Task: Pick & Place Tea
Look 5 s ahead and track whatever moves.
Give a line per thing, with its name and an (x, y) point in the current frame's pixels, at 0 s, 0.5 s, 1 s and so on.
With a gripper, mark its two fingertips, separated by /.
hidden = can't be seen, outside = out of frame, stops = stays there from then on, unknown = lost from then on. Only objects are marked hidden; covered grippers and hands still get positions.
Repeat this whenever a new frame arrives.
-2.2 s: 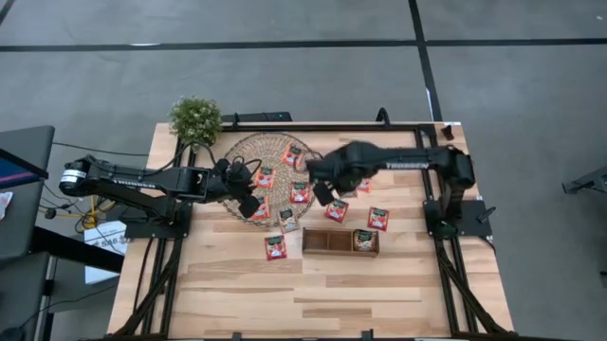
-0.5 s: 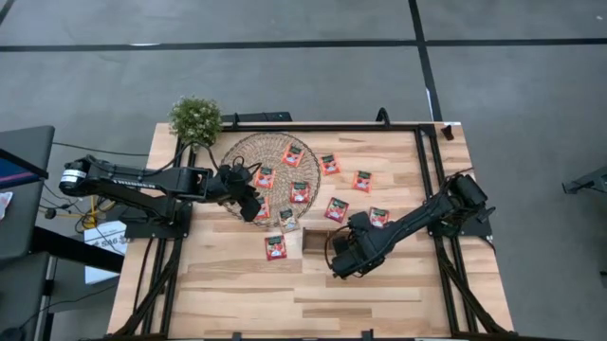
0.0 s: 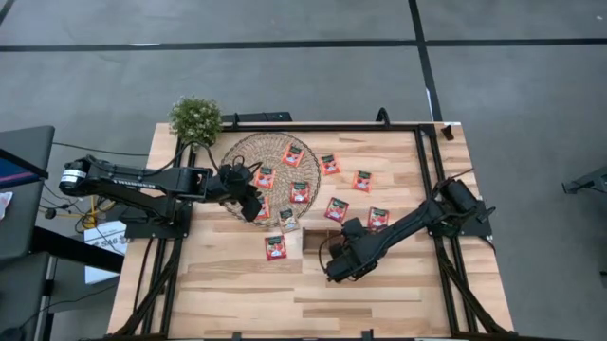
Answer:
robot's left gripper: (259, 189)/(262, 193) (259, 189)/(262, 193) (259, 189)/(262, 193) (260, 189)/(263, 193) (261, 189)/(264, 192) (261, 189)/(264, 192) (265, 190)/(267, 194) (283, 209)/(285, 213) (290, 209)/(292, 214) (284, 208)/(288, 216) (282, 209)/(285, 217)
robot's right gripper: (359, 238)/(359, 238) (360, 239)/(360, 239) (358, 240)/(363, 238) (361, 237)/(368, 233) (356, 220)/(361, 217) (357, 217)/(361, 214) (358, 197)/(362, 194) (390, 179)/(391, 178) (399, 183)/(400, 182) (400, 191)/(400, 191) (400, 188)/(400, 188)

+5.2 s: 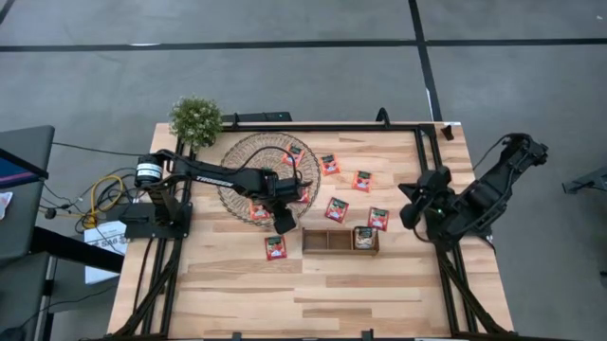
grey tea bag: (287, 219) hidden (290, 218) (300, 214) (317, 208) (334, 202) stops
robot's left gripper: (283, 210)/(286, 217) (283, 212)/(286, 219) (287, 213)/(288, 216) (284, 211)/(284, 211) (321, 197)/(321, 197) (330, 196)/(330, 196) stops
robot's right gripper: (399, 186)/(399, 185) (399, 185)/(399, 184) (399, 185)/(399, 184) (398, 186)/(398, 185) (388, 184)/(389, 184) (360, 189)/(362, 184) (343, 206)/(345, 191) (337, 199)/(339, 185) (336, 196)/(337, 187) (336, 195)/(337, 188) (337, 190)/(337, 189)

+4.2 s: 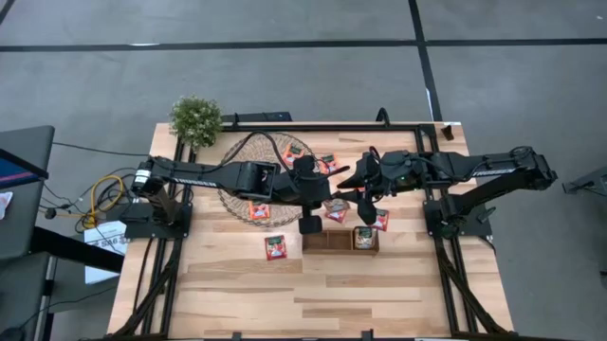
grey tea bag: (336, 203) (337, 202) (338, 200) (338, 199) (348, 194) (362, 205) (367, 221) (372, 232) (368, 230) stops
robot's left gripper: (331, 196)/(331, 196) (332, 196)/(332, 196) (332, 196)/(332, 196) (331, 187)/(332, 191) (323, 182)/(325, 193) (296, 180)/(300, 190) (286, 192)/(290, 201) (295, 196)/(300, 205) (291, 198)/(296, 207) (302, 206)/(304, 216) (286, 200)/(287, 209)
robot's right gripper: (336, 195)/(337, 188) (336, 192)/(337, 187) (337, 190)/(337, 190) (337, 190)/(337, 190) (346, 188)/(346, 188) (369, 197)/(369, 197) (369, 215)/(369, 215) (377, 227)/(377, 227) (374, 227)/(374, 227) stops

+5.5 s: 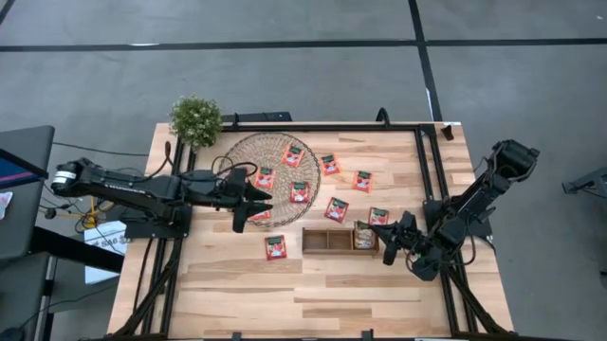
robot's right gripper: (370, 227)/(370, 227) (368, 230)/(368, 230) (367, 227)/(367, 227) (367, 230)/(367, 229) (366, 238)/(368, 233) (371, 234)/(371, 232) (367, 235)/(367, 235) (365, 242)/(365, 242) (363, 241)/(363, 241) (363, 234)/(363, 234) (359, 231)/(359, 231)

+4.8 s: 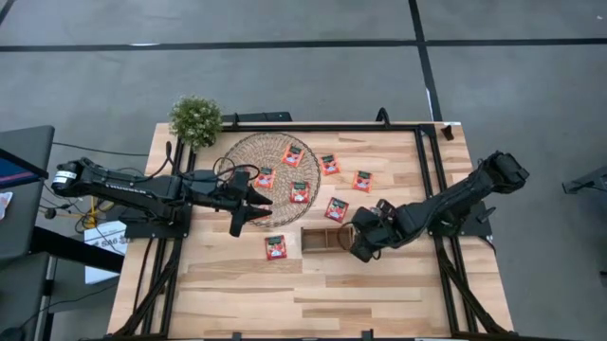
robot's right gripper: (359, 229)/(359, 229) (357, 235)/(357, 235) (362, 224)/(362, 224) (360, 217)/(360, 217) (361, 224)/(361, 224) (362, 227)/(362, 227) (359, 225)/(359, 225) (378, 204)/(378, 204) (388, 200)/(390, 195) (383, 204)/(386, 196) (382, 209)/(385, 202)

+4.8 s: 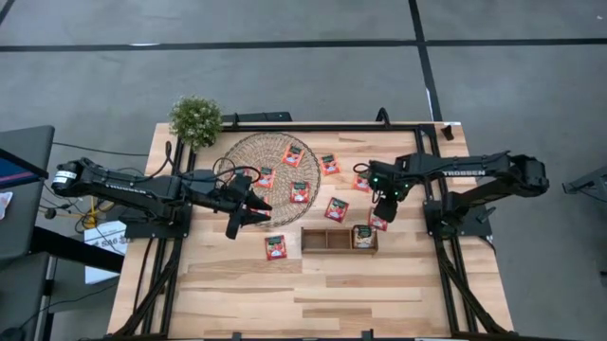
red tea bag: (378, 219) (378, 219) (378, 219) (378, 219) hidden hidden (379, 206) (369, 199) (345, 209) (338, 226) (338, 228)
robot's left gripper: (273, 209)/(271, 217) (273, 208)/(272, 216) (273, 207)/(272, 215) (273, 207)/(272, 215) (273, 207)/(272, 215) (273, 207)/(272, 215) (273, 205)/(273, 213) (275, 194)/(275, 199) (290, 195)/(291, 199) (296, 196)/(296, 200) (293, 215)/(292, 220)
robot's right gripper: (382, 208)/(386, 200) (383, 213)/(386, 206) (382, 215)/(386, 208) (382, 217)/(386, 209) (381, 217)/(385, 211) (385, 217)/(385, 216) (389, 212)/(389, 212) (376, 194)/(376, 194) (359, 195)/(359, 195) (343, 216)/(343, 216) (341, 232)/(341, 232)

